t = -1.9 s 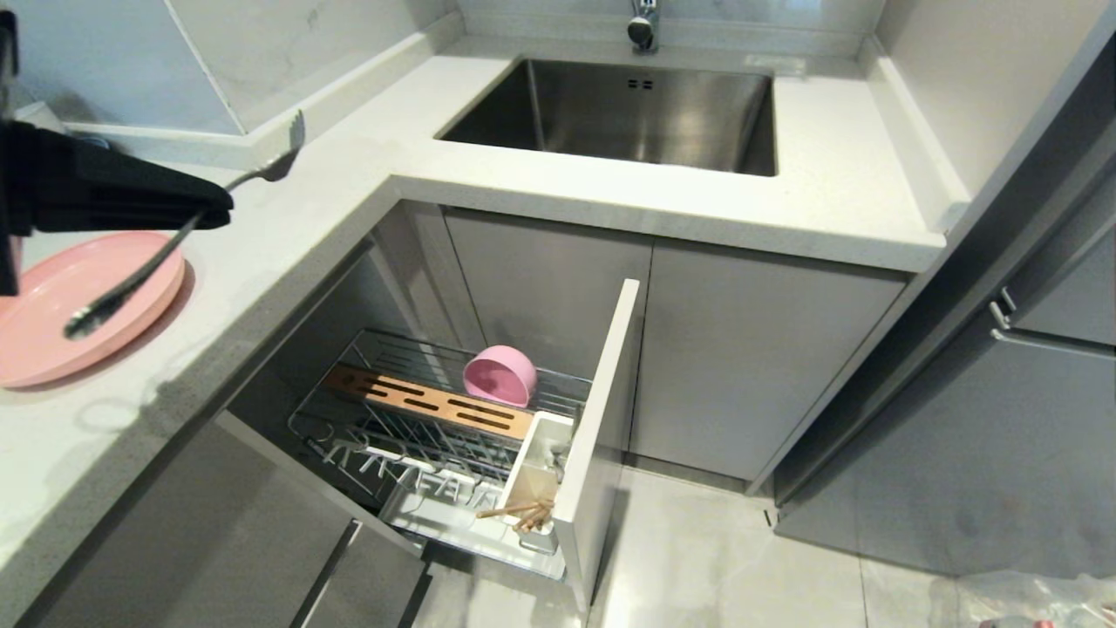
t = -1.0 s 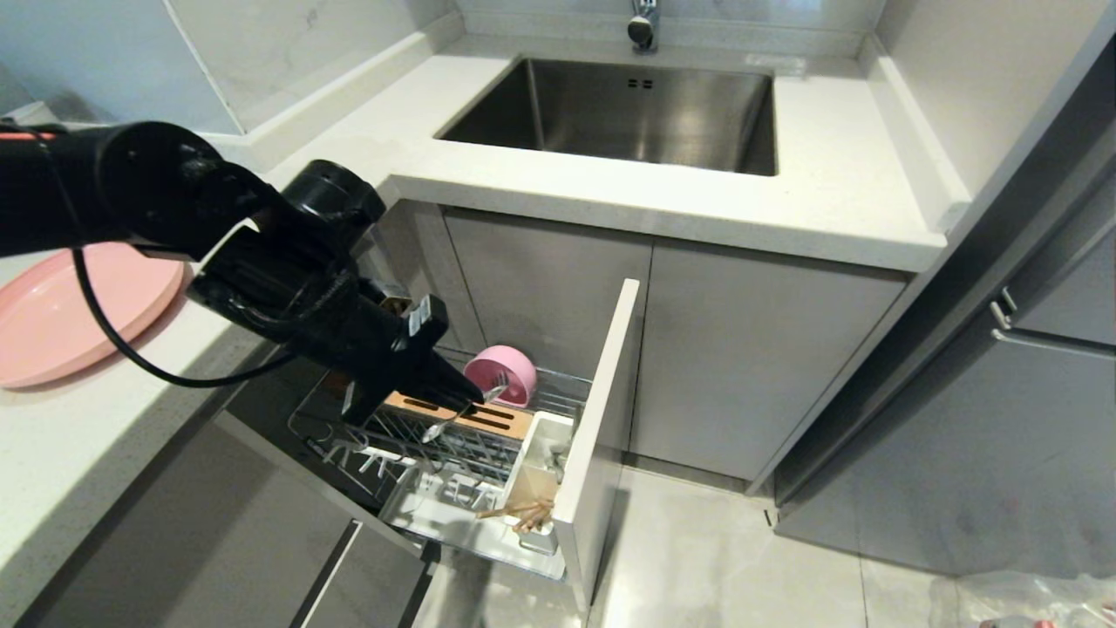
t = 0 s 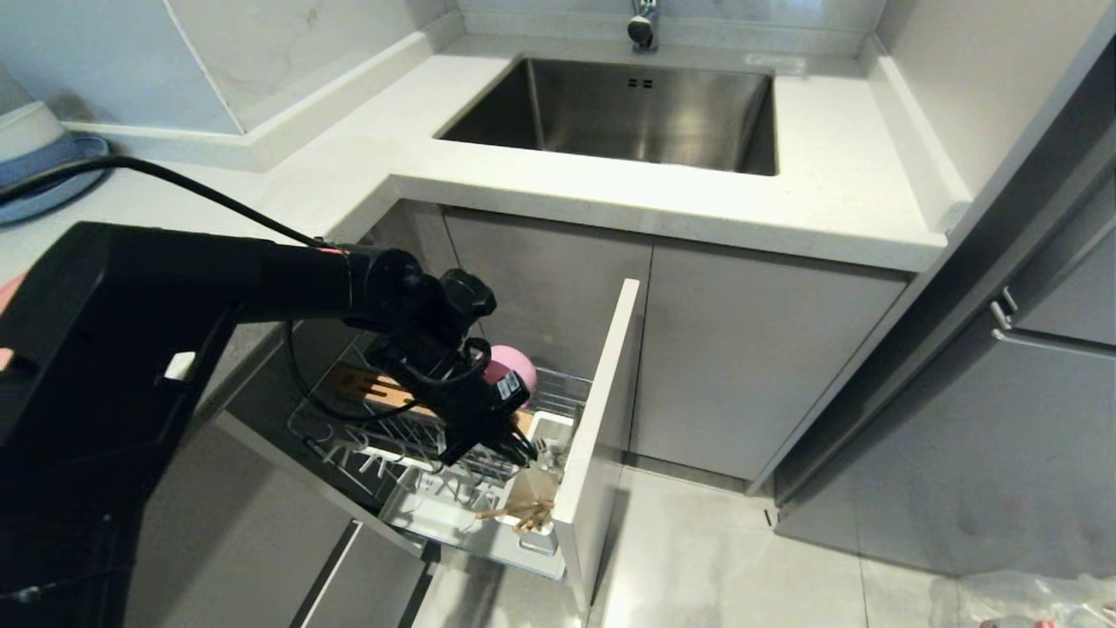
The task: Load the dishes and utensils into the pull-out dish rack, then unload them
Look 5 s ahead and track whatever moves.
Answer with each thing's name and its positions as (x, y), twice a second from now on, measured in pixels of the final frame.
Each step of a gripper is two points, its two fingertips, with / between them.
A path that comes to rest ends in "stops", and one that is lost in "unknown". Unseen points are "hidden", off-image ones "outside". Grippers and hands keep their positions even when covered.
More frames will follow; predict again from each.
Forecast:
robot's left gripper: (530, 457)/(532, 455) (545, 451)/(547, 449) (549, 452)/(551, 450) (549, 453)/(551, 451) (542, 450)/(547, 446) (524, 455)/(561, 423) (514, 426)/(552, 390) (509, 363)/(510, 362) (401, 258)/(403, 257) (188, 187)/(189, 186) (80, 177)/(82, 177)

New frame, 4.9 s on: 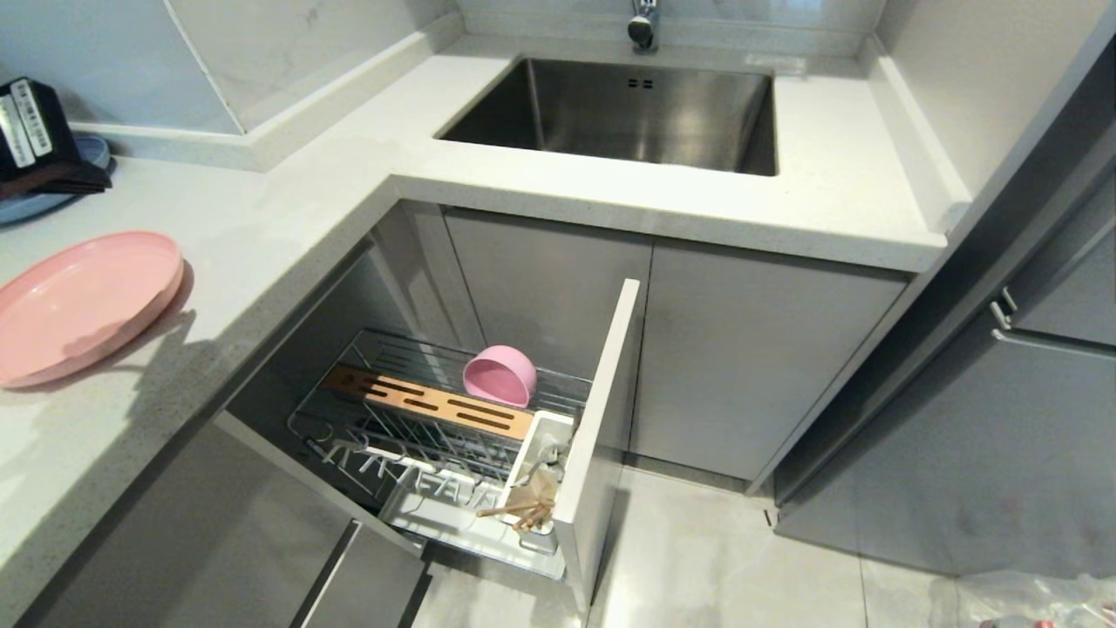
pink plate: (77, 309) (77, 309) (77, 309) (77, 309) (76, 309) (73, 309) (73, 309) (72, 309) (52, 318) (38, 310) (28, 246)
robot's left gripper: (94, 179)/(96, 179) (84, 197)/(87, 196) (121, 233)/(123, 232) (139, 243)/(141, 242) (107, 245)/(177, 230) (102, 256)/(205, 234) (82, 262)/(198, 238) (94, 263)/(195, 242) (145, 251)/(150, 250) (125, 234)/(129, 233) (57, 121)/(60, 119)

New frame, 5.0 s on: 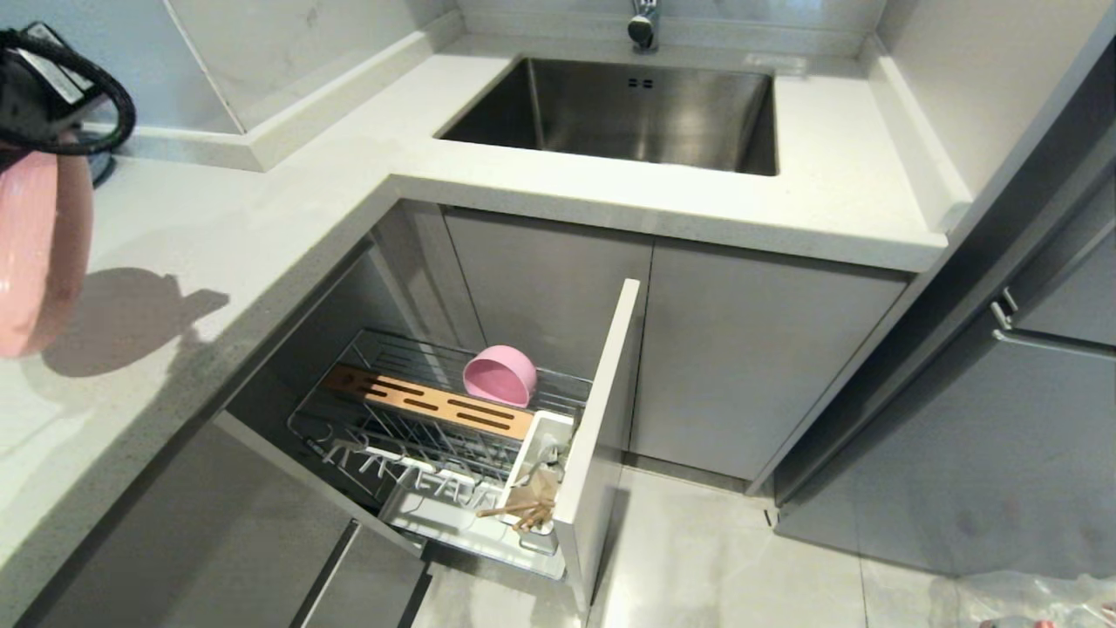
pink plate: (28, 246) (139, 284) (250, 322) (358, 355) (421, 320) (439, 335) (422, 369) (428, 395) (441, 413) (436, 401) (438, 394)
robot's left gripper: (57, 121)/(60, 119) (177, 86)/(179, 83) (368, 205)/(371, 203) (394, 256)/(397, 254) (425, 201)/(427, 198) (416, 237)/(418, 234) (403, 274)/(404, 271) (403, 328)/(404, 325) (416, 336)/(416, 334) (407, 331)/(407, 329) (408, 327)/(409, 324)

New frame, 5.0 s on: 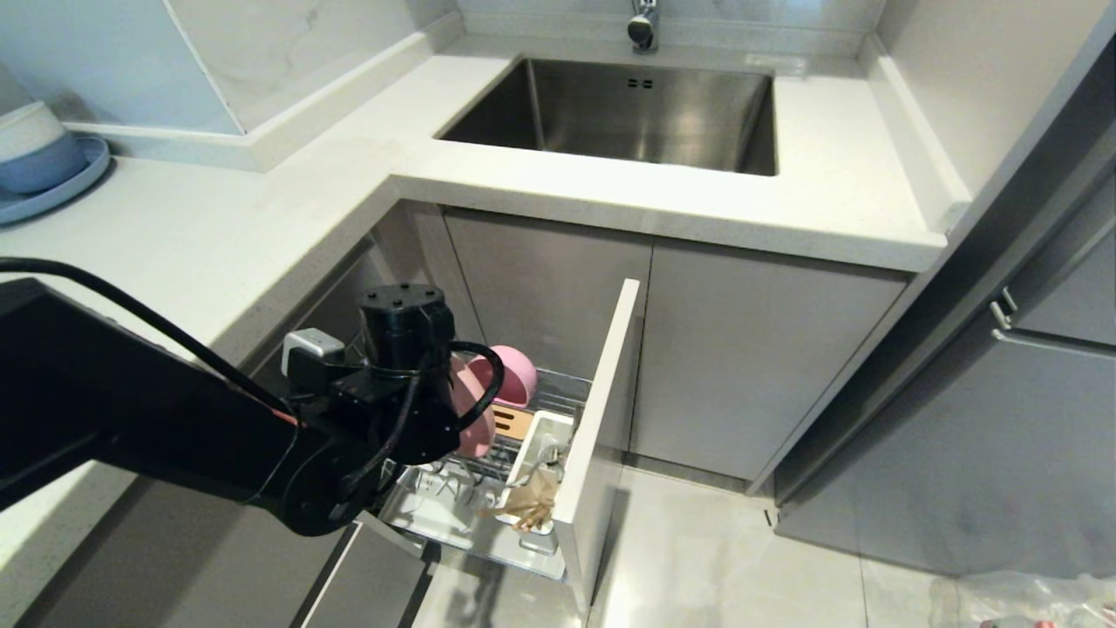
pink plate: (438, 394) (439, 399) (439, 404) (435, 410) (437, 417) (440, 421) (441, 425) stops
robot's left gripper: (408, 327)/(409, 324) (413, 333)/(413, 331) (416, 344)/(416, 342) (418, 356)/(419, 354) (423, 371)/(423, 369) (426, 379)/(427, 377) (427, 382)/(428, 380) (420, 401)/(436, 363) (410, 408)/(439, 349) (402, 379)/(423, 341) (355, 280)/(356, 279)

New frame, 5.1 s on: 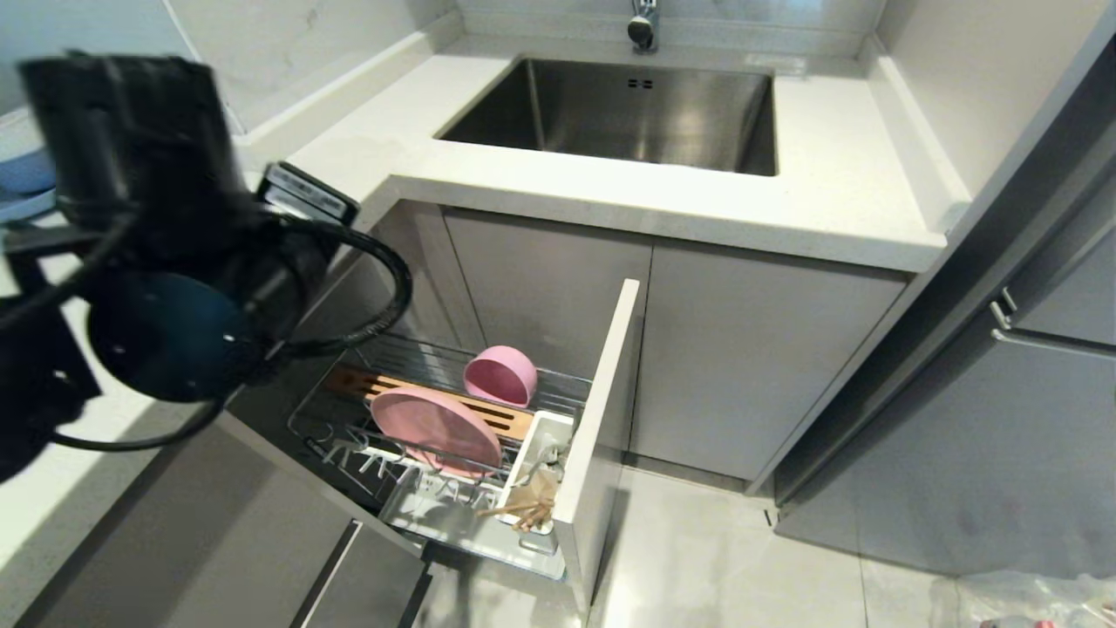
robot's left gripper: (311, 223)/(312, 222) outside outside outside outside outside outside outside outside (357, 266)/(358, 264) (393, 356)/(394, 355)

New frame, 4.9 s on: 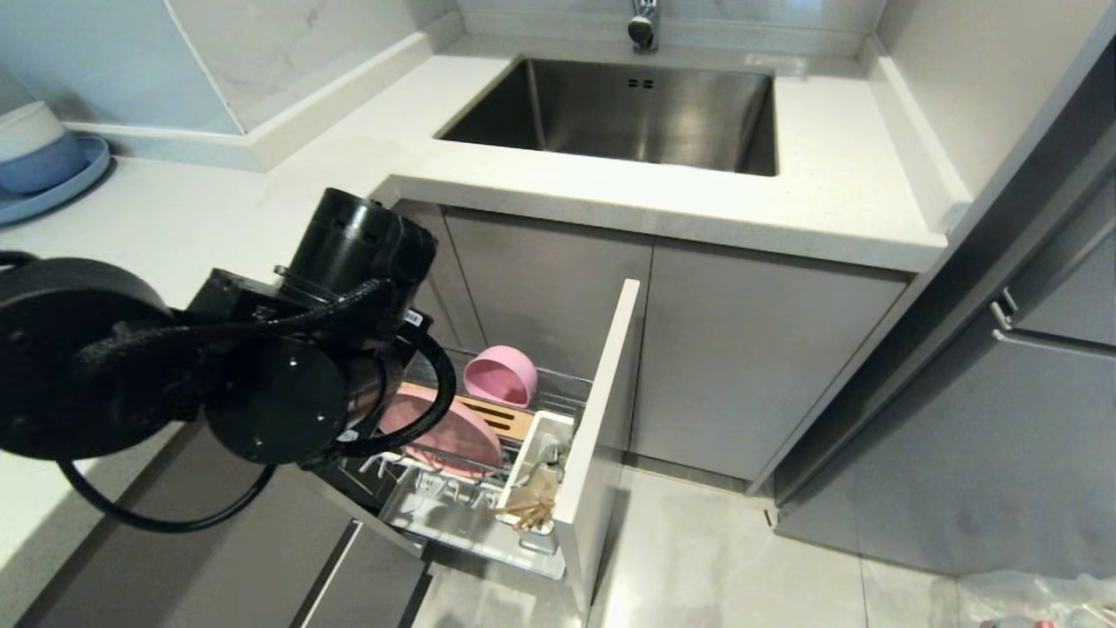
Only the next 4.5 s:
pink plate: (438, 433) (438, 433) (438, 433) (438, 433) (438, 433) (435, 434) (432, 436) (428, 431) (420, 416) (434, 392)
robot's left gripper: (391, 354)/(392, 352) (402, 387)/(418, 363) (397, 419)/(434, 363) (405, 432)/(446, 368) (409, 437)/(449, 372) (419, 427)/(446, 382) (429, 410)/(435, 400) (425, 405)/(430, 396) (416, 387)/(422, 376) (425, 358)/(432, 347)

